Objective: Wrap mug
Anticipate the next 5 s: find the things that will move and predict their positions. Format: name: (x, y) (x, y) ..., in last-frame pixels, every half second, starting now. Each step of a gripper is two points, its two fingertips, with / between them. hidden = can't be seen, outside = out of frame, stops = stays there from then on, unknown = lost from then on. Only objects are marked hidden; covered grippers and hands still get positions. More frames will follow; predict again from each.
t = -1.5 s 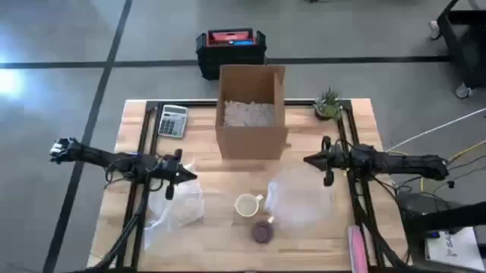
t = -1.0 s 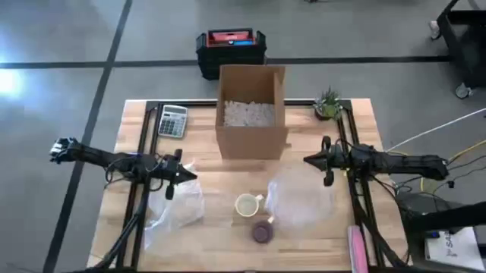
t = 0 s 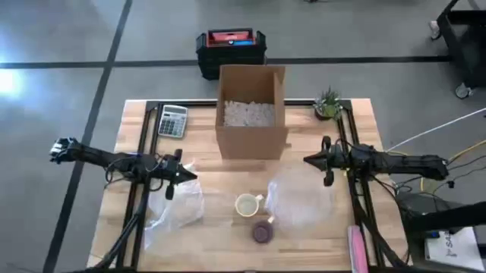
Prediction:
clear bubble wrap sheet: (185, 211) (185, 211) (185, 211) (185, 211) (185, 211) (185, 211) (185, 211) (185, 210) (189, 206) (192, 201) (195, 198)
left gripper: (197, 176)/(197, 177) (197, 176)/(197, 177) (197, 176)/(197, 177) (198, 174)/(198, 176) (194, 166)/(194, 168) (194, 165)/(194, 167) (193, 187)/(191, 192) (191, 190)/(182, 206) (191, 191)/(185, 202) (191, 193)/(188, 199) (191, 194)/(189, 196)
right gripper: (304, 159)/(304, 160) (304, 159)/(304, 160) (304, 159)/(304, 160) (304, 159)/(304, 160) (304, 159)/(304, 160) (304, 159)/(304, 160) (304, 159)/(304, 160) (301, 160)/(301, 161) (290, 167)/(290, 169) (278, 174)/(278, 176) (264, 181)/(264, 184)

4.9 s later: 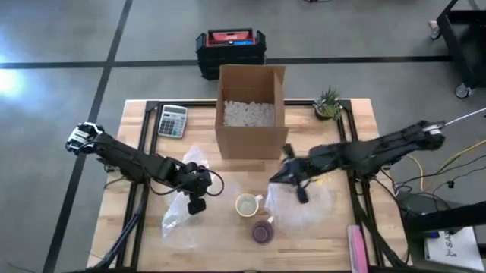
clear bubble wrap sheet: (195, 198) (193, 197) (191, 195) (190, 195) (193, 195) (197, 198) (200, 202) (202, 206) stops
cream mug: (248, 205) (248, 205) (248, 205) (269, 204) (276, 203) stops
clear bubble wrap sheet: (301, 199) (301, 199) (301, 199) (310, 199) (315, 200) stops
left gripper: (191, 194)/(190, 196) (189, 194)/(188, 196) (187, 193)/(185, 196) (185, 193)/(183, 195) (176, 179)/(173, 184) (165, 187)/(154, 199) (164, 195)/(155, 205) (165, 201)/(161, 205) (169, 199)/(162, 205) (170, 194)/(164, 200) (174, 184)/(172, 187)
right gripper: (270, 179)/(270, 181) (240, 187)/(240, 193) (211, 195)/(211, 205) (204, 205)/(205, 210) (213, 207)/(214, 209) (226, 205)/(227, 207) (229, 203)/(230, 205) (229, 201)/(230, 203) (221, 200)/(221, 202) stops

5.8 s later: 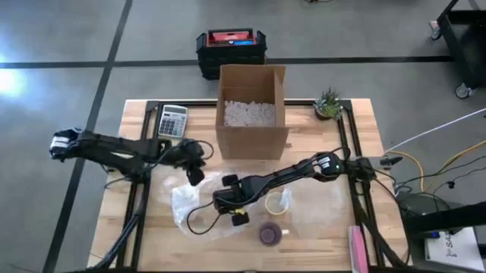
left gripper: (180, 165)/(177, 168) (171, 191)/(163, 197) (164, 212)/(152, 220) (166, 217)/(158, 223) (168, 222)/(164, 225) (171, 217)/(169, 219) (174, 209)/(172, 211) (176, 209)/(174, 212) stops
right gripper: (219, 203)/(220, 206) (225, 202)/(225, 204) (229, 200)/(230, 203) (230, 197)/(231, 200) (231, 195)/(232, 197) (234, 189)/(235, 195) (243, 186)/(246, 198) (264, 199)/(268, 212) (268, 204)/(270, 212) (259, 203)/(260, 207) (229, 196)/(230, 199)

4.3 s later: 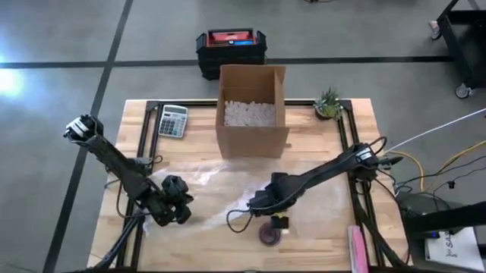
clear bubble wrap sheet: (207, 196) (207, 196) (207, 196) (207, 196) (207, 196) (207, 196) (206, 197) (200, 198) (190, 200) (184, 202) (183, 202)
left gripper: (178, 209)/(175, 212) (178, 210)/(176, 212) (179, 210)/(177, 212) (179, 210)/(177, 212) (179, 210)/(177, 212) (179, 210)/(177, 212) (179, 210)/(177, 212) (181, 208)/(179, 210) (190, 198)/(188, 201) (197, 192)/(195, 195) (199, 192)/(197, 195)
right gripper: (270, 206)/(272, 210) (241, 199)/(242, 202) (212, 191)/(213, 194) (210, 189)/(211, 195) (216, 187)/(218, 197) (250, 188)/(253, 199) (262, 187)/(265, 197) (247, 185)/(248, 188) (216, 184)/(216, 186) (204, 184)/(204, 186) (208, 179)/(210, 187)

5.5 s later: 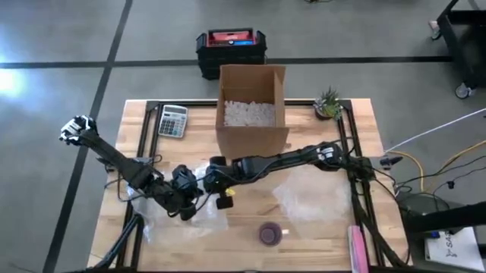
clear bubble wrap sheet: (184, 202) (183, 206) (183, 205) (182, 205) (183, 206) (186, 215) stops
left gripper: (200, 190)/(197, 196) (195, 183)/(192, 201) (193, 181)/(190, 199) (191, 180)/(187, 198) (197, 185)/(194, 198) (198, 187)/(196, 192) (198, 187)/(196, 192) (201, 188)/(199, 192) (203, 189)/(200, 192) (203, 189)/(200, 192) (202, 190)/(198, 196)

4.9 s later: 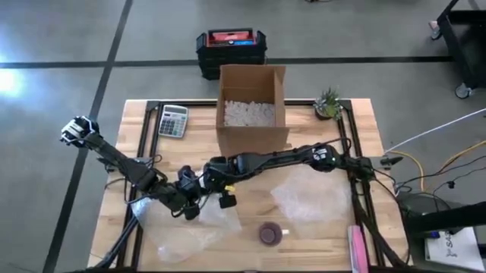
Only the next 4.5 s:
clear bubble wrap sheet: (186, 216) (185, 214) (185, 209) (185, 206) (185, 208) (187, 205) (186, 199) (185, 192) (185, 191) (189, 196)
left gripper: (203, 189)/(200, 193) (199, 194)/(193, 204) (201, 190)/(199, 194) (202, 190)/(200, 193) (200, 191)/(197, 197) (201, 188)/(198, 192) (195, 188)/(192, 193) (188, 189)/(183, 196) (183, 190)/(176, 199) (188, 196)/(181, 204)

